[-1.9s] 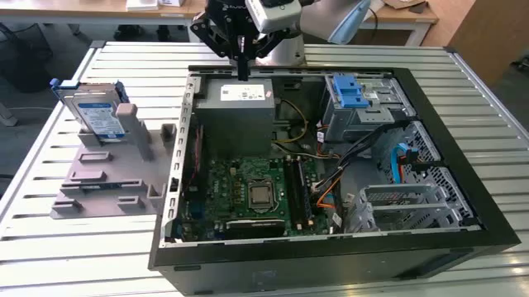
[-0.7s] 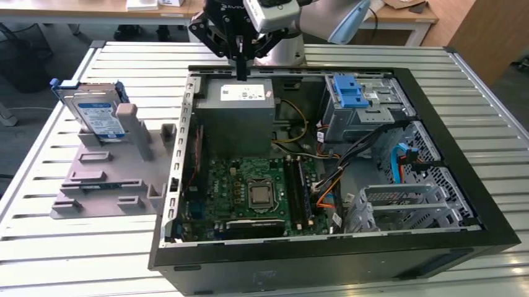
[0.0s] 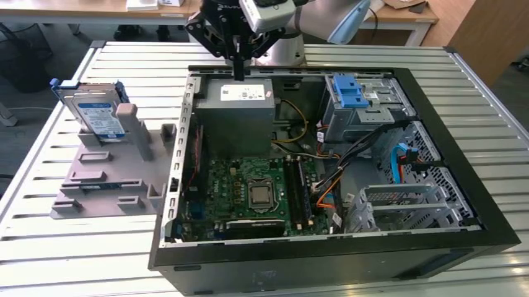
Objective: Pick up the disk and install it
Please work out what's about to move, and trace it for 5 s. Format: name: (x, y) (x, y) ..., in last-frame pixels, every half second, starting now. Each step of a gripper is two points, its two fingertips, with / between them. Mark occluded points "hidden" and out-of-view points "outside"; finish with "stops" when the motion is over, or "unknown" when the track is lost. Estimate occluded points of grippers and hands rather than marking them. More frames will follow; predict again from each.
gripper: (240, 79)/(240, 79) (240, 79)/(239, 79) (239, 79)/(239, 79) (238, 79)/(238, 79) (237, 79)/(237, 79) (236, 79)/(235, 79) (234, 79)/(233, 79) (232, 79)/(231, 79) stops

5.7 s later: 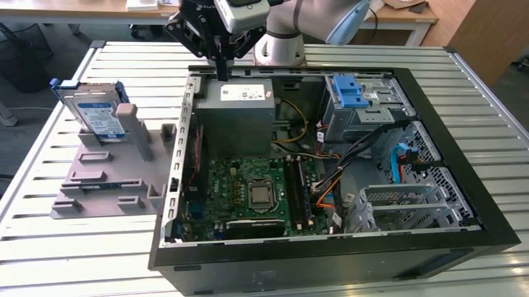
gripper: (225, 79)/(224, 79) (222, 80)/(221, 80) (219, 80)/(219, 80) (217, 80)/(216, 80) (214, 80)/(213, 80) (211, 80)/(210, 80) (208, 80)/(207, 80) (205, 80)/(204, 80) (201, 80)/(201, 80) (198, 80)/(198, 80) (195, 80)/(194, 80)

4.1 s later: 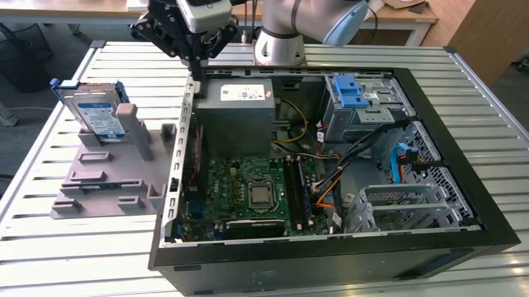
gripper: (201, 80)/(200, 80) (197, 80)/(197, 80) (194, 80)/(194, 80) (190, 80)/(190, 80) (187, 80)/(187, 80) (184, 80)/(183, 80) (183, 80)/(183, 80) (182, 80)/(182, 80) (180, 80)/(180, 80) (178, 80)/(178, 80) (176, 80)/(176, 80)

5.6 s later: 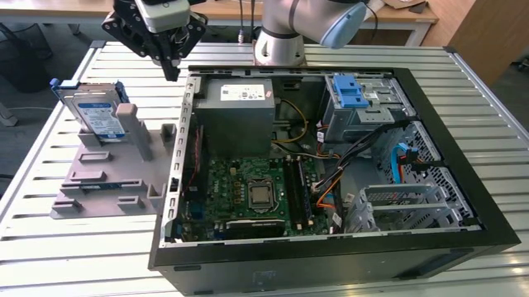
gripper: (175, 80)/(174, 80) (174, 80)/(174, 80) (172, 80)/(172, 80) (170, 80)/(170, 80) (169, 80)/(169, 80) (168, 80)/(167, 80) (166, 80)/(166, 80) (165, 80)/(164, 80) (163, 80)/(163, 80) stops

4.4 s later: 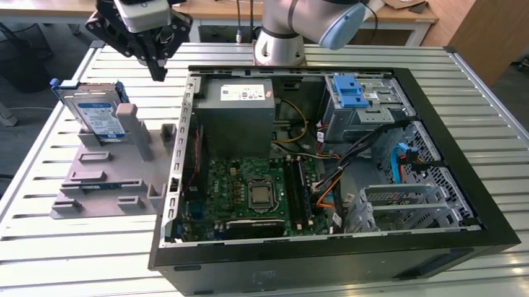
gripper: (162, 80)/(161, 80) (160, 80)/(160, 80) (158, 80)/(158, 80) (156, 80)/(156, 80) (155, 81)/(154, 80) (153, 81)/(153, 81) (152, 81)/(152, 81) (150, 81)/(150, 81) (149, 81)/(149, 81) stops

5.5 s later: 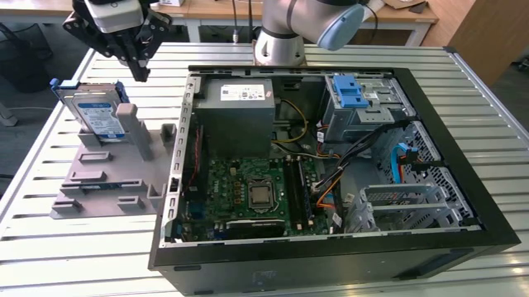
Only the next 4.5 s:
gripper: (144, 81)/(144, 81) (143, 81)/(142, 81) (141, 81)/(141, 81) (140, 81)/(139, 81) (138, 81)/(137, 81) (136, 81)/(136, 81) (134, 81)/(134, 81) (133, 81)/(132, 81) stops

